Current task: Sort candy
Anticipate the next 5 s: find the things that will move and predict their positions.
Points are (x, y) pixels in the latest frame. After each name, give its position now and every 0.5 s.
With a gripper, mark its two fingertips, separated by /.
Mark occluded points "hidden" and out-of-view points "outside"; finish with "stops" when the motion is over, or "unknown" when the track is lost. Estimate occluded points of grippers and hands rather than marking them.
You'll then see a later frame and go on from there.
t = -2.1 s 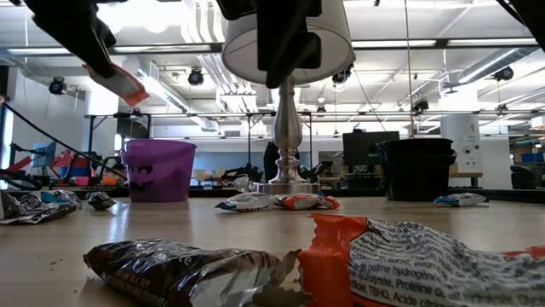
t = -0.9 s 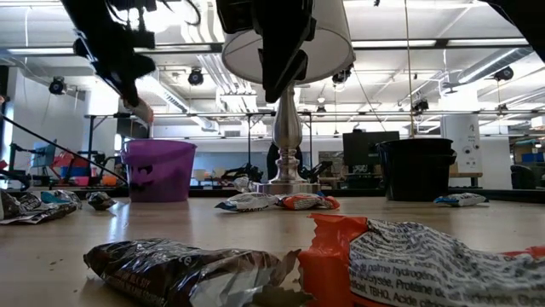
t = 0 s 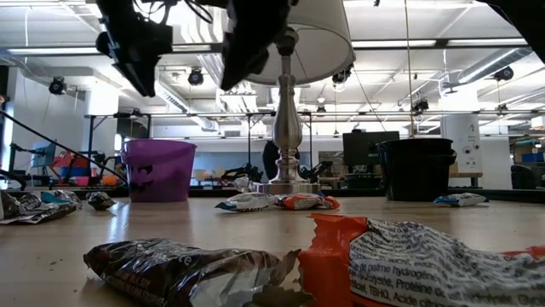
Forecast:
white and blue candy bar: (248, 202) (248, 202) (248, 202) (248, 202) (247, 202) (250, 201) (247, 185) (302, 182) (332, 126) (357, 74) (371, 53)
robot's left gripper: (147, 95)/(153, 96) (135, 96)/(141, 97) (136, 98)/(140, 97) stops
robot's right gripper: (233, 84)/(230, 93) (212, 106)/(208, 111) (215, 156)/(211, 156) (238, 179)/(234, 178) (256, 195)/(251, 194) (261, 210)/(259, 209) (254, 195)/(254, 195) (312, 192)/(312, 192) (347, 156)/(347, 156) (366, 77)/(366, 78) (378, 55)/(378, 56)

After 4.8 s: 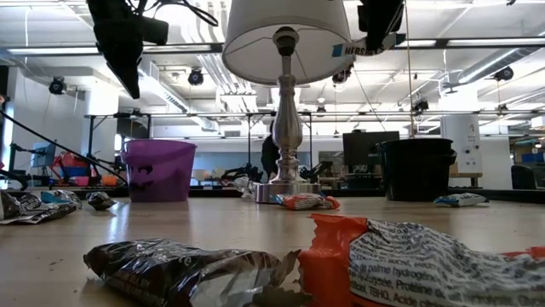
white and blue candy bar: (368, 46) (375, 63) (389, 57) (401, 68) (406, 91) hidden hidden hidden hidden hidden hidden
robot's left gripper: (136, 98)/(136, 96) (136, 98)/(137, 96) (136, 98)/(137, 96) (140, 97)/(141, 95) (139, 97)/(141, 95) (139, 97)/(141, 95) (140, 97)/(141, 95) (140, 97)/(141, 95) (140, 97)/(141, 95) (140, 97)/(142, 95) (145, 96)/(149, 93)
robot's right gripper: (373, 54)/(373, 55) (383, 66)/(383, 67) (397, 47)/(397, 47) (404, 69)/(404, 69) (407, 103)/(408, 103) (414, 114)/(416, 115) (444, 100)/(446, 102) (470, 82)/(477, 87) (466, 104)/(470, 112) (480, 130)/(484, 139) (483, 141)/(476, 150)

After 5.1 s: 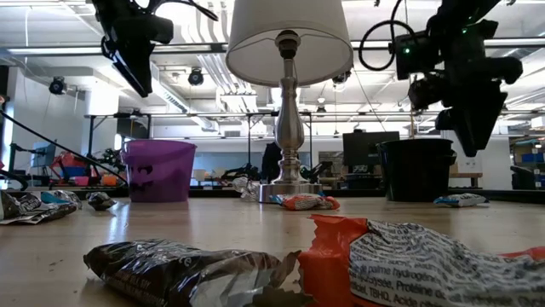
white and blue candy bar: (461, 200) (461, 200) (461, 200) (461, 200) (461, 200) (461, 200) (461, 199) (464, 198) (467, 198) (462, 182) (441, 138)
black bucket: (416, 169) (410, 169) (404, 169) (399, 170) stops
robot's right gripper: (479, 147)/(471, 154) (467, 167)/(457, 172) (478, 164)/(467, 172) (470, 157)/(459, 165) (465, 172)/(450, 178) (464, 188)/(449, 191) (465, 189)/(450, 191) (463, 192)/(447, 193) (469, 204)/(453, 203) (468, 202)/(467, 202) (417, 138)/(417, 138)

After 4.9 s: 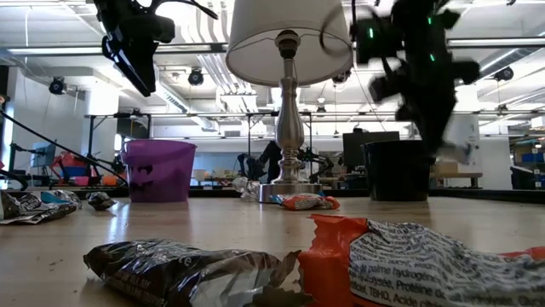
white and blue candy bar: (449, 151) (408, 85) (405, 99) (403, 106) hidden hidden hidden hidden hidden hidden hidden
brown and silver candy: (101, 201) (101, 201) (101, 201) (101, 201) (101, 201) (101, 201) (101, 201) (101, 201) (101, 201) (104, 200) (113, 198)
robot's left gripper: (148, 95)/(153, 92) (148, 95)/(153, 92) (148, 95)/(153, 92) (148, 95)/(153, 92) (148, 95)/(153, 92) (144, 97)/(152, 88) (121, 132)/(115, 128) (113, 159)/(102, 153) (98, 188)/(85, 186) (103, 199)/(92, 198) (105, 211)/(95, 213)
robot's right gripper: (436, 158)/(435, 158) (386, 84)/(386, 84) (387, 97)/(387, 97) (384, 103)/(384, 103) (380, 102)/(384, 104) (396, 82)/(401, 86) (399, 73)/(405, 77) stops

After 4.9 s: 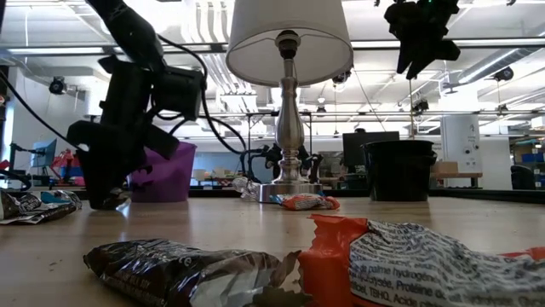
brown and silver candy: (113, 200) (113, 189) (113, 179) (113, 173) hidden hidden hidden hidden hidden hidden hidden
robot's left gripper: (107, 209)/(96, 210) (110, 209)/(106, 210) (107, 209)/(106, 209) (80, 169)/(80, 169) (61, 101)/(61, 101) outside outside outside outside (41, 38)/(33, 26) (61, 84)/(66, 82)
robot's right gripper: (398, 72)/(405, 77) (398, 72)/(405, 77) (398, 72)/(405, 77) (398, 72)/(405, 77) (398, 72)/(405, 77) (398, 72)/(405, 77) (399, 72)/(404, 77) (399, 72)/(404, 77) (400, 59)/(404, 68) (404, 39)/(406, 52) (394, 24)/(394, 38)

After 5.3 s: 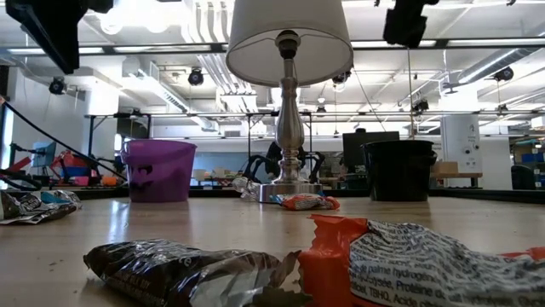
orange candy bar: (308, 202) (308, 202) (308, 202) (308, 202) (308, 202) (308, 202) (308, 202) (308, 202) (310, 202) (309, 195) (307, 186)
robot's left gripper: (69, 73)/(74, 70) (84, 67)/(85, 62) (89, 61)/(86, 55) (85, 51)/(81, 43) (83, 50)/(79, 41) (83, 49)/(78, 41) (83, 49)/(78, 41) (83, 49)/(78, 41) (83, 49)/(78, 41) (83, 50)/(78, 42) (79, 52)/(73, 44)
robot's right gripper: (393, 27)/(390, 41) (336, 59)/(333, 71) (307, 96)/(306, 107) (311, 122)/(308, 139) (320, 178)/(317, 185) (319, 189)/(315, 185) (322, 196)/(317, 191) (323, 201)/(319, 194) (329, 211)/(325, 204) (327, 207)/(327, 207) (311, 180)/(311, 180)

